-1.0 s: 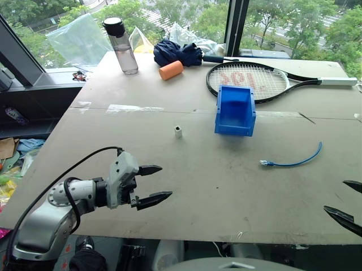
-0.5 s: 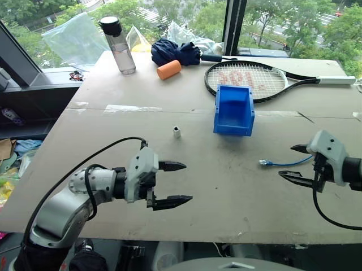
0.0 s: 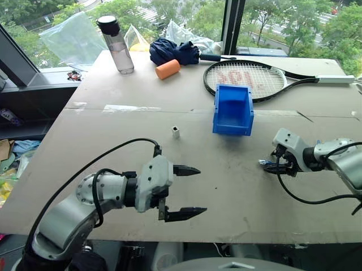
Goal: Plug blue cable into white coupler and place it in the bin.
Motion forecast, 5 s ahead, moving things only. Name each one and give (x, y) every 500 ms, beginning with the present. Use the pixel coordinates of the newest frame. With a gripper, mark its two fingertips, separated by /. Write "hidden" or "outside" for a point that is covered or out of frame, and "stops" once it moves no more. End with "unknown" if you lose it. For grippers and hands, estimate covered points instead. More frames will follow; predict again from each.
blue network cable: (294, 162) (265, 160) (258, 161) (257, 163) (257, 163) (262, 136) (270, 129) (273, 128) (273, 127) (272, 127) (244, 120)
white coupler: (178, 132) (178, 132) (178, 132) (178, 132) (178, 132) hidden hidden (178, 132) (179, 132) (186, 137) (209, 160)
left gripper: (201, 172)/(207, 209) (192, 165)/(201, 195) (197, 156)/(205, 183) (213, 155)/(218, 175) (222, 160)/(225, 170) (229, 147)/(231, 150) (216, 137)/(220, 140) (176, 119)/(186, 127) (173, 122)/(181, 132) (188, 135)/(190, 140) (210, 157)/(212, 166)
right gripper: (270, 155)/(263, 169) (239, 157)/(237, 163) (239, 155)/(234, 171) (252, 164)/(241, 186) (256, 165)/(238, 181) (247, 148)/(233, 154) (239, 136)/(235, 138) (243, 133)/(240, 136) (242, 133)/(239, 135) (242, 137)/(239, 140) (226, 147)/(223, 152)

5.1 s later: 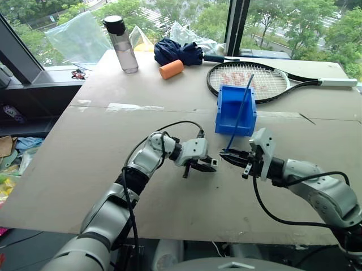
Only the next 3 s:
blue network cable: (238, 119) (221, 120) (218, 123) (218, 123) (229, 112) (240, 102) (246, 95)
white coupler: (214, 164) (214, 165) (214, 165) (215, 162) (223, 144) (230, 126) (235, 115)
left gripper: (215, 161)/(217, 171) (215, 161)/(217, 172) (215, 162)/(217, 172) (213, 159)/(216, 169) (204, 144)/(211, 158) (195, 129)/(207, 147) (186, 126)/(200, 146)
right gripper: (222, 149)/(219, 154) (214, 154)/(212, 159) (214, 155)/(212, 160) (218, 153)/(215, 159) (237, 133)/(230, 142) (256, 114)/(245, 124) (277, 117)/(263, 133)

